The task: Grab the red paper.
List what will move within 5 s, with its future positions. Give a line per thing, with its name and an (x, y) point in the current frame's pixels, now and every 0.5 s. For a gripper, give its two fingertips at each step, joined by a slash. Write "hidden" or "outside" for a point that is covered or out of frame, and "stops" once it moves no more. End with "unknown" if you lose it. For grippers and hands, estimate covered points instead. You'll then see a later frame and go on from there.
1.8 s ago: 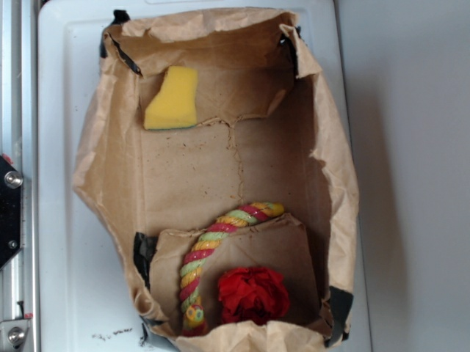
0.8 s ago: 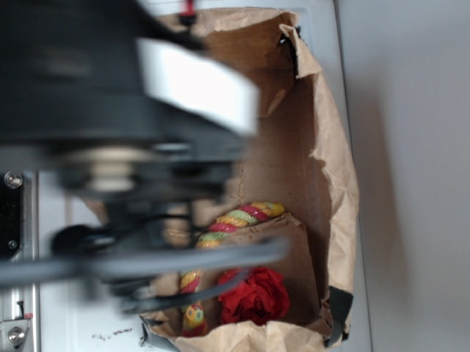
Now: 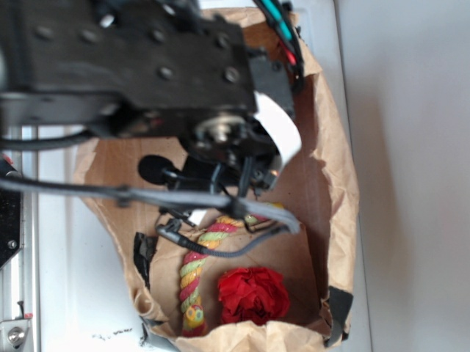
red crumpled paper: (253, 296) (253, 296) (253, 296) (253, 296) (253, 296) (253, 295) (252, 294) (249, 293) (246, 292) (238, 291) (231, 292)
multicolored twisted rope: (213, 252) (213, 252) (213, 252) (213, 252) (213, 252) (213, 252) (213, 252) (215, 250) (218, 246) hidden (221, 241)
robot's right gripper: (266, 115)/(230, 183) (286, 201)/(243, 259) (283, 243)/(236, 301) (281, 240)/(233, 299) (285, 254)/(237, 312) (296, 280)/(251, 340) (299, 293)/outside (284, 293)/outside (284, 300)/outside (283, 304)/outside (233, 248)/(224, 276)

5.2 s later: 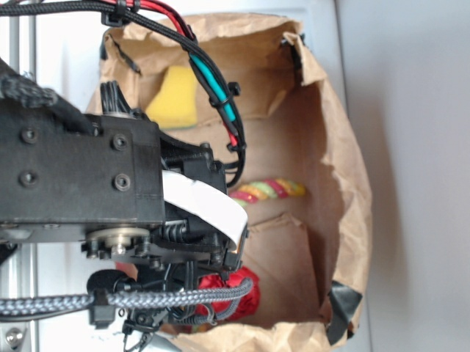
red crumpled paper: (228, 293) (227, 292) (227, 291) (226, 290) (226, 290) (226, 290) (223, 287) (223, 282) (223, 280) (215, 274) (193, 251)
multicolored twisted rope: (221, 241) (221, 241) (221, 241) (221, 241) (221, 241) (220, 240) (217, 239) (215, 237) (214, 236) (208, 233) (188, 225)
robot's right gripper: (224, 232)/(218, 256) (239, 211)/(232, 263) (259, 204)/(260, 277) (264, 245)/(280, 316) (265, 269)/(273, 345) (252, 280)/outside (229, 260)/(232, 331) (230, 266)/(231, 335) (229, 268)/(232, 335) (228, 267)/(229, 323) (217, 210)/(213, 270)

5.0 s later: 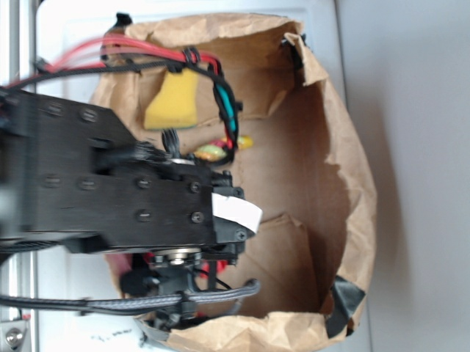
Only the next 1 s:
red crumpled paper: (193, 251) (207, 196) (227, 170)
robot's right gripper: (217, 210)/(213, 270) (227, 141)/(217, 206) (239, 106)/(234, 173)

